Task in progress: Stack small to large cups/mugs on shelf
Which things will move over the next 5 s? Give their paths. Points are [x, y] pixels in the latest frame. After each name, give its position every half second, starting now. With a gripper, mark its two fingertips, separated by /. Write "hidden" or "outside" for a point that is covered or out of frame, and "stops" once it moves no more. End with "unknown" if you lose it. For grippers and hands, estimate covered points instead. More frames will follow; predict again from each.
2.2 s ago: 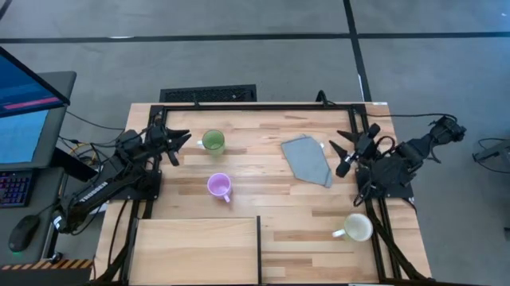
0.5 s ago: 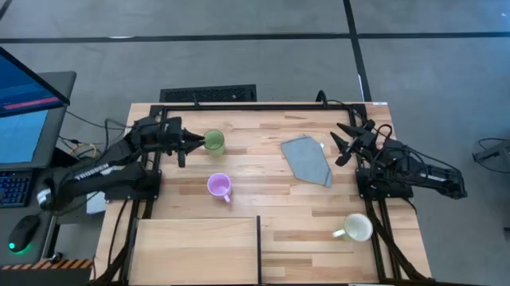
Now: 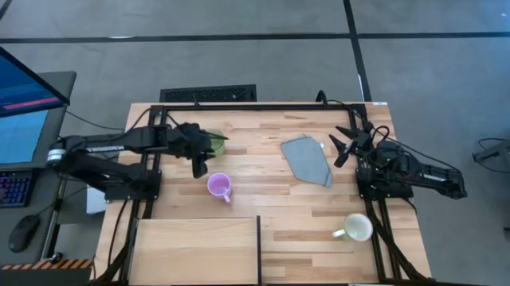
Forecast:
robot's left gripper: [215, 152]/[216, 156] [215, 166]/[216, 170] [215, 165]/[215, 169] [217, 164]/[217, 168] [218, 163]/[218, 167] [218, 169]/[217, 173] [217, 166]/[217, 174] [215, 165]/[217, 172] [212, 177]/[214, 184] [211, 176]/[214, 183] [211, 171]/[215, 178]

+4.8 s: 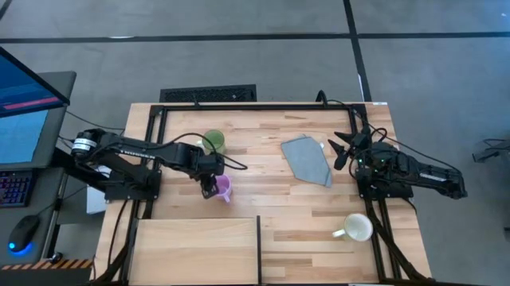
robot's left gripper: [211, 174]/[214, 181] [210, 170]/[213, 177] [211, 175]/[214, 181] [217, 172]/[220, 179] [215, 173]/[218, 180] [209, 173]/[213, 179] [209, 169]/[213, 176] [209, 165]/[213, 172] stops

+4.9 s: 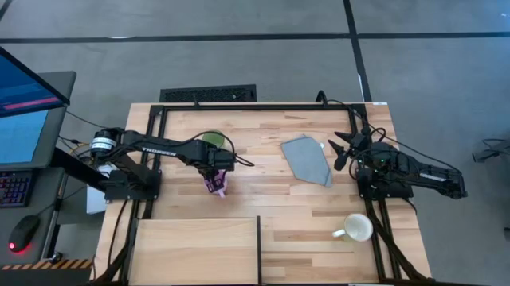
purple mug: [216, 184] [215, 184] [214, 184] [212, 182] [209, 175] [204, 177] [194, 198] [179, 225] [167, 240] [161, 246] [157, 251]
robot's left gripper: [211, 171]/[211, 171] [211, 173]/[211, 173] [211, 174]/[211, 174] [208, 172]/[208, 172] [205, 163]/[205, 163] [202, 161]/[202, 161] [192, 181]/[192, 181] [178, 207]/[178, 207] [160, 223]/[160, 223] [155, 229]/[155, 229] [156, 234]/[156, 234]

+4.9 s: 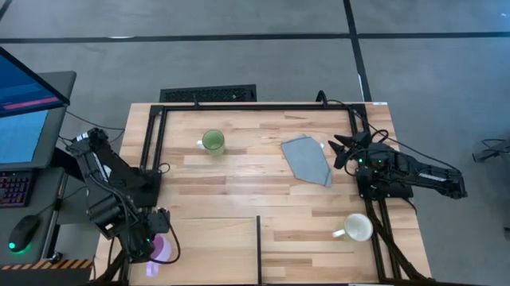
robot's left gripper: [156, 234]/[156, 234] [156, 234]/[156, 234] [157, 234]/[157, 235] [157, 234]/[157, 234] [158, 232]/[158, 234] [159, 230]/[158, 236] [157, 232]/[156, 238] [153, 231]/[152, 236] [164, 223]/[163, 229] [186, 170]/[186, 176] [179, 120]/[181, 125]

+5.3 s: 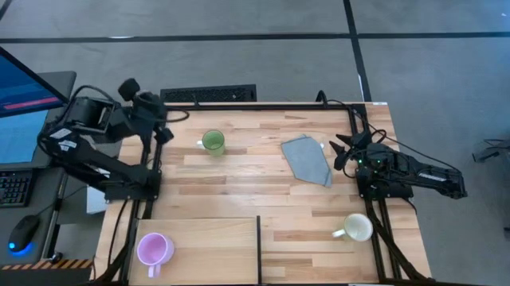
robot's left gripper: [167, 101]/[171, 106] [170, 98]/[174, 102] [183, 106]/[187, 110] [192, 108]/[195, 111] [198, 112]/[200, 116] [203, 120]/[205, 124] [200, 125]/[202, 128] [193, 131]/[195, 134] [196, 135]/[198, 138] [202, 143]/[203, 146] [204, 153]/[206, 156]

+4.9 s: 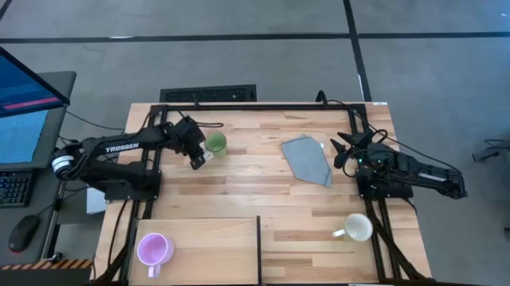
robot's left gripper: [204, 150]/[205, 153] [208, 156]/[210, 159] [206, 159]/[208, 162] [203, 157]/[205, 160] [210, 144]/[211, 148] [211, 130]/[212, 134] [204, 122]/[205, 126] [210, 119]/[212, 123] [209, 118]/[212, 129] [210, 124]/[212, 135] [210, 129]/[213, 140]

